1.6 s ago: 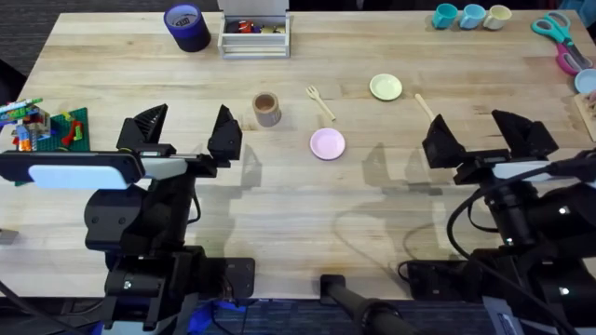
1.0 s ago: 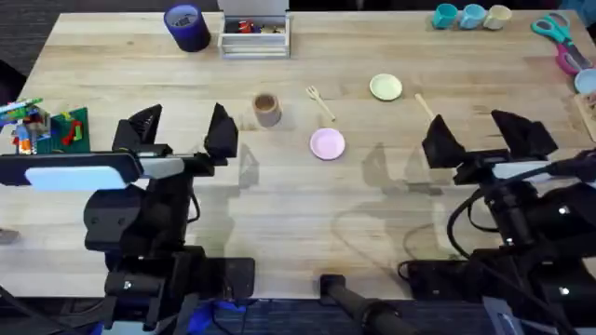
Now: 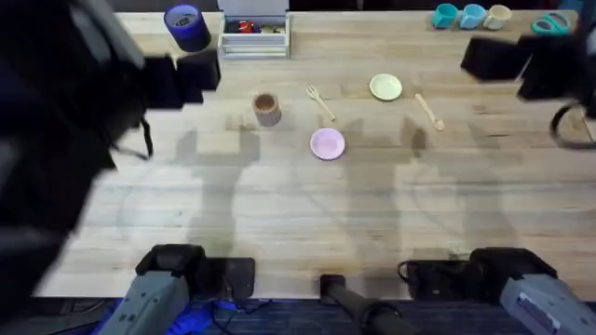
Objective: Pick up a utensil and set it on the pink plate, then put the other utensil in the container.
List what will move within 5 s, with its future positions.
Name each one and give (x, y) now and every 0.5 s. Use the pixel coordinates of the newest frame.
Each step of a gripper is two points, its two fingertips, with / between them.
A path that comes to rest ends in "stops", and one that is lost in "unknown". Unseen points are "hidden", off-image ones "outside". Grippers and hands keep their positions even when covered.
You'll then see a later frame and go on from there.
robot's left gripper: (134, 55)/(197, 55) (168, 59)/(223, 60) (171, 68)/(225, 69) stops
robot's right gripper: (477, 43)/(541, 40) (461, 50)/(518, 49) (448, 59)/(500, 60) (432, 34)/(479, 40) (368, 19)/(412, 17) (326, 65)/(366, 51) (318, 84)/(353, 70) (308, 100)/(340, 85) (308, 108)/(336, 95) (309, 106)/(330, 96) (315, 102)/(322, 99)

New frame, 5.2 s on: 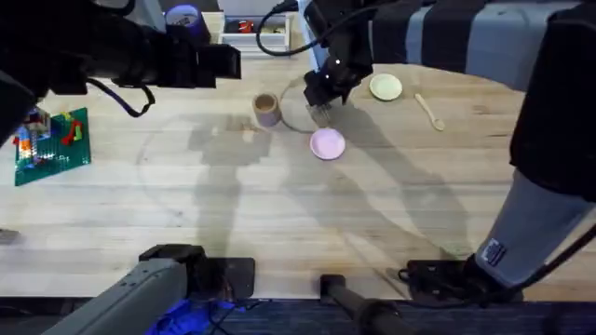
wooden fork: (319, 102) (325, 90) (337, 77) (339, 87) (342, 97) (334, 120) (332, 129) (331, 132) (330, 135) stops
robot's left gripper: (172, 68)/(225, 69) (172, 70)/(226, 71) (173, 73)/(226, 74) (173, 73)/(226, 74) (186, 71)/(237, 76) (201, 69)/(249, 77) stops
robot's right gripper: (318, 100)/(319, 100) (323, 97)/(324, 97) (337, 74)/(338, 74) (347, 60)/(348, 60) (343, 94)/(343, 94) (334, 121)/(335, 120) (328, 125)/(328, 125) (326, 128)/(326, 128) (328, 133)/(328, 133) stops

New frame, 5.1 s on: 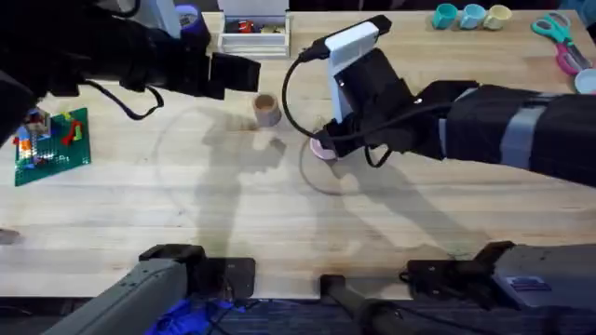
robot's left gripper: (201, 69)/(249, 77) (201, 69)/(249, 77) (201, 69)/(249, 77) (201, 69)/(249, 77) (201, 69)/(249, 77) (217, 60)/(262, 77) (189, 53)/(226, 68) (191, 68)/(219, 81) (195, 65)/(219, 84) (211, 58)/(228, 93) (212, 52)/(228, 90)
robot's right gripper: (328, 135)/(329, 134) (324, 133)/(329, 130) (321, 124)/(340, 115) (335, 96)/(376, 84) (375, 94)/(423, 81) (435, 92)/(492, 85) (451, 98)/(511, 93) (452, 101)/(511, 95) (459, 99)/(520, 95) (460, 101)/(521, 95) (454, 102)/(513, 92)

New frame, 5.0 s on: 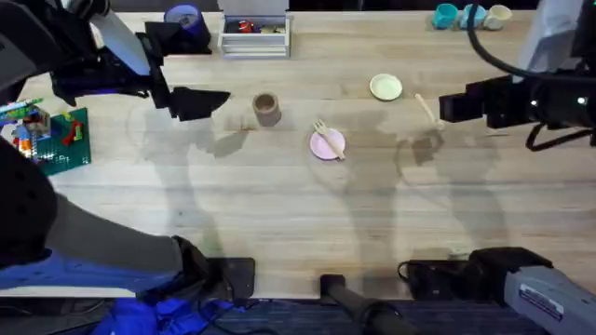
robot's right gripper: (454, 102)/(513, 92) (450, 107)/(501, 98) (438, 93)/(482, 82) (420, 107)/(457, 93) (410, 105)/(445, 90) (406, 104)/(439, 90) (406, 104)/(439, 90) (401, 105)/(434, 95) (406, 106)/(432, 98) (415, 105)/(425, 102) (420, 103)/(422, 103)

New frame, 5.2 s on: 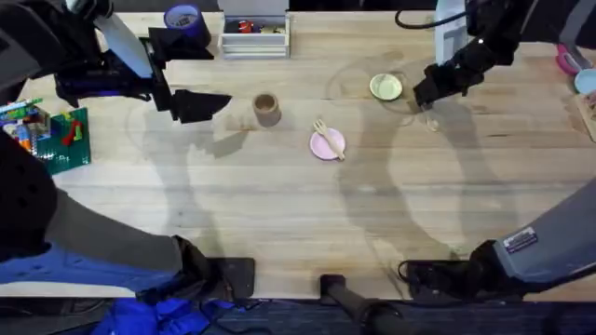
wooden spoon: (426, 113) (425, 106) (433, 63) (442, 29) (434, 12) (415, 7) (391, 6) (346, 15) (302, 25) (274, 38) (261, 55)
robot's right gripper: (421, 101)/(421, 101) (422, 93)/(422, 93) (430, 49)/(430, 49) (440, 2)/(440, 2) outside outside outside outside (298, 7)/(299, 7) (277, 26)/(277, 25) (262, 44)/(262, 43)

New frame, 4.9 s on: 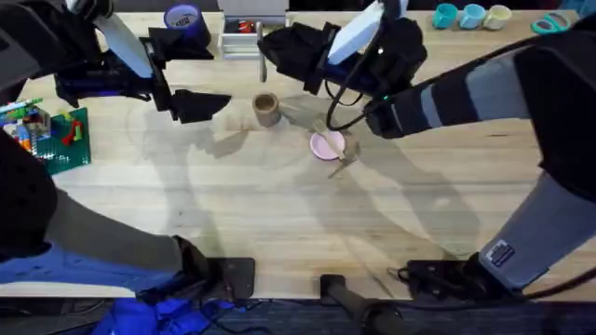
wooden spoon: (262, 53) (259, 64) (258, 70) (258, 75) (260, 83) (262, 89) (261, 93) (261, 96) stops
robot's right gripper: (264, 39)/(264, 39) (259, 51)/(260, 51) (257, 56)/(257, 56) (258, 62)/(258, 62) (259, 71)/(259, 71) (261, 77)/(261, 77) (260, 82)/(260, 82) (258, 87)/(258, 87) (258, 90)/(260, 86) (250, 103)/(267, 74) (258, 90)/(278, 65)

